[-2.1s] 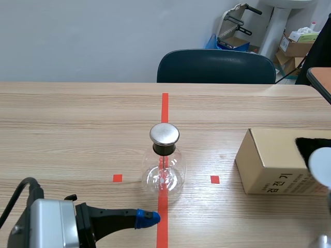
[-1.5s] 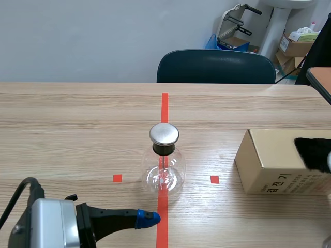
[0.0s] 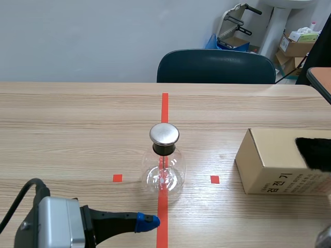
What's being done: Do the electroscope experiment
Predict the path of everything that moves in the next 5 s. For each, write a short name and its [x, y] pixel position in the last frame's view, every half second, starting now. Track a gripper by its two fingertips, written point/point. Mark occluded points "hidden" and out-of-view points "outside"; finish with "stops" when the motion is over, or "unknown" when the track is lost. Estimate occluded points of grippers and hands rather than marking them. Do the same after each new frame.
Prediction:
white plastic disc: hidden [330, 166] [330, 166] [330, 166] [330, 165] [330, 166] [328, 166] [329, 155] [330, 145] [329, 119] [317, 98]
robot's left gripper: [153, 216]/[166, 241] [153, 216]/[166, 241] [153, 217]/[166, 241] [152, 218]/[166, 242] [153, 220]/[162, 237] [154, 226]/[160, 236] [155, 225]/[160, 234] [155, 225]/[158, 231] [154, 223]/[155, 225] [151, 220]/[152, 221] [129, 191]/[130, 192]
robot's right gripper: outside outside [319, 201]/[320, 200] [327, 198]/[328, 197] outside outside outside outside outside outside [324, 120]/[325, 120]

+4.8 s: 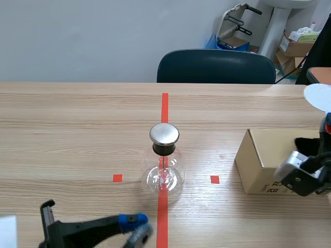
white plastic disc: [326, 98] [302, 97] [269, 89] [243, 100] [236, 105] stops
robot's left gripper: [142, 216]/[143, 217] [124, 203]/[125, 205] [134, 184]/[135, 185] [136, 181]/[136, 181] [139, 178]/[139, 178] [142, 177]/[142, 177] [144, 182]/[144, 182] [140, 179]/[140, 179] [143, 179]/[143, 179] [142, 180]/[142, 180] [142, 183]/[142, 183]
robot's right gripper: [330, 121]/outside [301, 119]/[301, 119] [266, 111]/[266, 110] [240, 121]/[241, 121] [233, 124]/[234, 123] stops

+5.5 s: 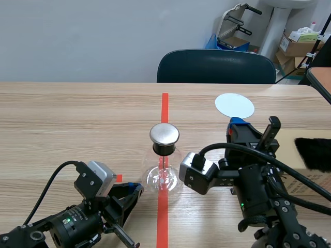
white plastic disc: [235, 105] [235, 106] [235, 106] [225, 106] [187, 114] [159, 127] [159, 127] [182, 121] [206, 116] [218, 113] [183, 122]
robot's left gripper: [141, 188]/[141, 188] [141, 188]/[141, 188] [141, 188]/[141, 188] [141, 187]/[141, 187] [136, 187]/[136, 187] [136, 187]/[136, 187] [136, 187]/[136, 187] [132, 180]/[132, 180] stops
robot's right gripper: [233, 126]/[234, 125] [233, 126]/[234, 125] [234, 126]/[234, 125] [229, 126]/[229, 126] [193, 136]/[193, 135] [169, 149]/[169, 148] [169, 148]/[169, 148] [210, 130]/[210, 129] [239, 124]/[239, 123] [217, 133]/[218, 133] [179, 146]/[179, 146]

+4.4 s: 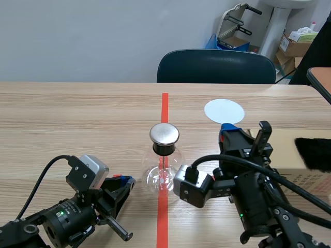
white plastic disc: [224, 112] [190, 120] [162, 127] [162, 127] [175, 123] [233, 111] [247, 111] [252, 112] stops
robot's right gripper: [225, 132]/[225, 132] [184, 144]/[184, 143] [172, 150]/[172, 150] [172, 150]/[172, 150] [181, 145]/[181, 145] [231, 131]/[231, 131] [248, 131]/[248, 131] stops

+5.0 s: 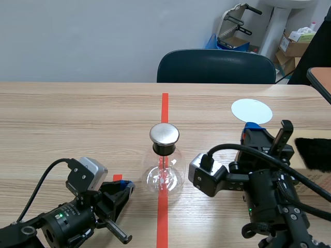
white plastic disc: [252, 112] [220, 112] [175, 122] [162, 127] stops
robot's left gripper: [133, 185]/[133, 185] [133, 185]/[133, 185] [133, 185]/[133, 185] [133, 185]/[133, 185] [134, 186]/[134, 186] [137, 188]/[137, 188] [137, 188]/[137, 188] [138, 190]/[138, 190] [138, 190]/[138, 190] [142, 190]/[142, 190] [142, 190]/[142, 190]
robot's right gripper: [248, 131]/[248, 131] [221, 133]/[221, 132] [183, 144]/[183, 144] [172, 150]/[172, 149] stops

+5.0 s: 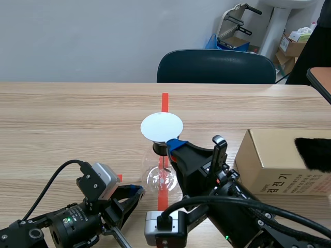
white plastic disc: [162, 127] [162, 127] [168, 124] [217, 113] [251, 111] [223, 111] [191, 118] [165, 125] [172, 122] [193, 117] [252, 111]
robot's right gripper: [172, 150]/[172, 149] [172, 150]/[172, 149] [173, 149]/[173, 148] [221, 132]/[221, 132] [248, 130]/[249, 130] [225, 132]/[225, 131] [184, 143]/[184, 142] [174, 148]/[174, 148] [173, 149]/[173, 148] [199, 137]/[199, 137] [249, 131]/[249, 130]

